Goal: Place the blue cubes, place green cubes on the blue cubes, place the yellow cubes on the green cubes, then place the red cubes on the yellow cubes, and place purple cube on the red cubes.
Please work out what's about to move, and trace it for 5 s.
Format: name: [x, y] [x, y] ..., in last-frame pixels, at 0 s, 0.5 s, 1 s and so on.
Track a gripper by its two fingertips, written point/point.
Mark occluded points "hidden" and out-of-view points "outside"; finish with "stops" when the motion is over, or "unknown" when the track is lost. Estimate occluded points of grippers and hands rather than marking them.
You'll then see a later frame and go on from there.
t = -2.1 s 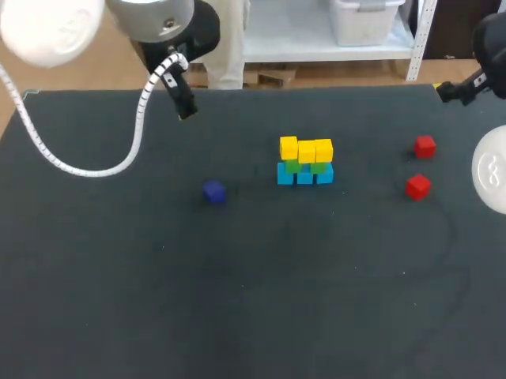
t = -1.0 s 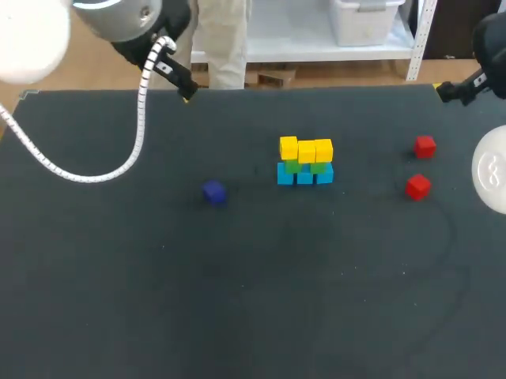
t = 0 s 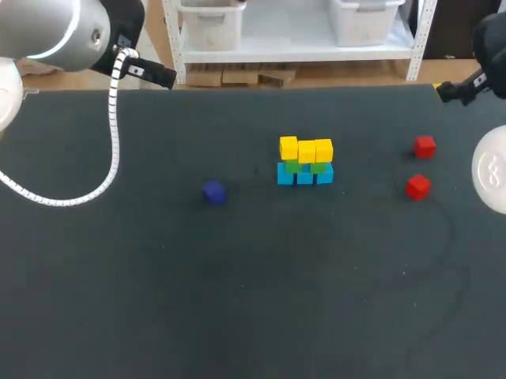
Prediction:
robot's right gripper: [439, 88]/[478, 58] [439, 88]/[478, 58] [429, 99]/[461, 63] [454, 114]/[474, 74] [443, 118]/[450, 76] [435, 135]/[429, 94] [429, 135]/[424, 97] [433, 145]/[422, 112] [436, 153]/[424, 124] [431, 164]/[421, 142] [432, 162]/[422, 137]

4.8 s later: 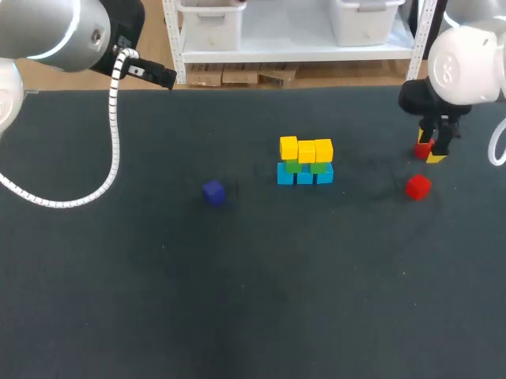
red cube: [425, 148] [424, 147] [424, 147] [424, 147] [423, 138] [418, 110] [400, 86] [366, 89] [336, 99] [321, 110] [311, 121]
robot's right gripper: [432, 161]/[424, 144] [436, 158]/[425, 128] [430, 162]/[418, 132] [431, 153]/[425, 137] [431, 140]/[428, 130] [425, 114]/[425, 104] [401, 85]/[400, 73] [372, 93]/[370, 81] [336, 100]/[334, 88] [321, 120]/[320, 109] [315, 136]/[313, 124]

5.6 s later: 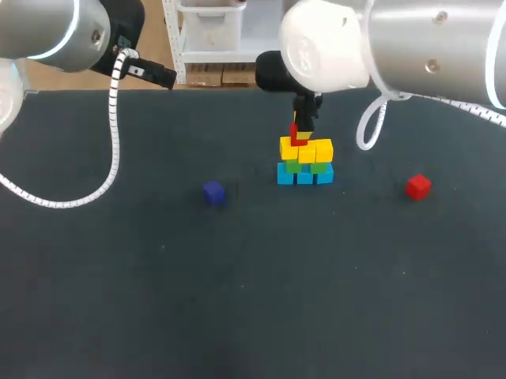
robot's right gripper: [303, 136]/[301, 125] [302, 136]/[300, 125] [303, 139]/[301, 128] [303, 139]/[301, 126] [304, 134]/[302, 111] [339, 109]/[349, 77] [373, 136]/[392, 106] [396, 154]/[425, 127] [416, 178]/[445, 153] [409, 192]/[436, 170] [409, 197]/[433, 177]

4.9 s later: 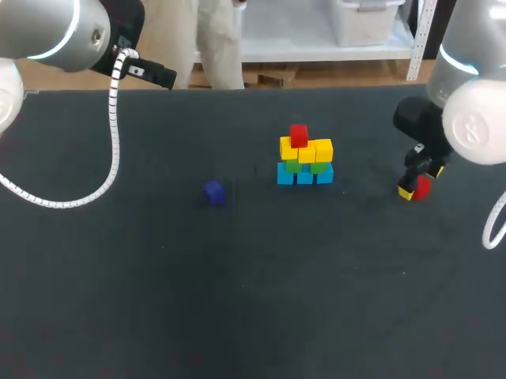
red cube: [418, 187] [418, 187] [415, 173] [407, 136] [392, 111] [369, 104] [349, 105] [331, 118] [323, 126] [321, 129] [319, 131]
robot's right gripper: [408, 197]/[432, 176] [417, 195]/[429, 185] [420, 182]/[428, 174] [427, 134]/[432, 123] [400, 116]/[402, 103] [378, 108]/[378, 96] [357, 107]/[356, 96] [340, 122]/[337, 111] [333, 129]/[329, 119] [332, 133]/[328, 123] [329, 133]/[325, 123]

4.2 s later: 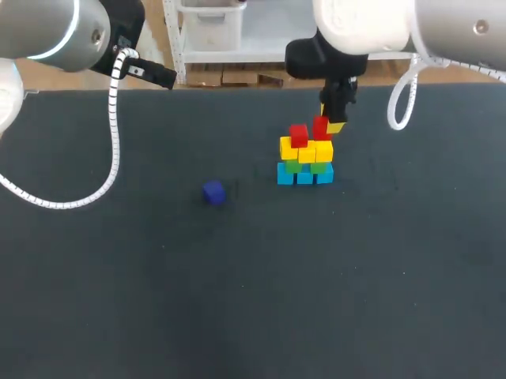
red cube: [322, 128] [320, 130] [318, 132] [318, 135] [317, 138] [317, 139] [318, 140] [321, 141] [321, 140] stops
robot's right gripper: [332, 131]/[328, 120] [332, 134]/[328, 123] [328, 134]/[324, 124] [327, 137]/[323, 127] [327, 140]/[323, 130] [327, 140]/[323, 131] [327, 142]/[321, 130] [328, 141]/[323, 130] [325, 140]/[321, 131] [324, 136]/[320, 126] [321, 137]/[317, 128]

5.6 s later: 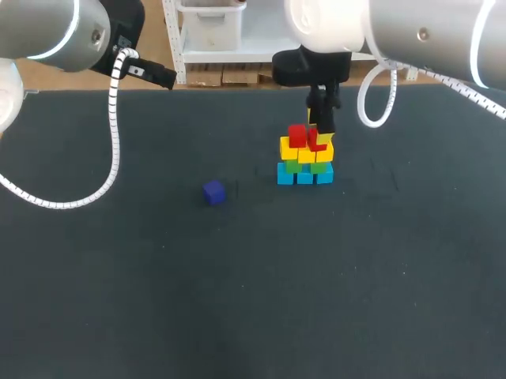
robot's right gripper: [323, 142]/[315, 125] [324, 145]/[314, 121] [320, 141]/[316, 129] [319, 138]/[316, 128] [319, 136]/[317, 129] [315, 130]/[312, 102] [335, 102]/[341, 71] [361, 82]/[372, 48] [383, 64]/[401, 28] [389, 60]/[410, 24] [389, 60]/[410, 24]

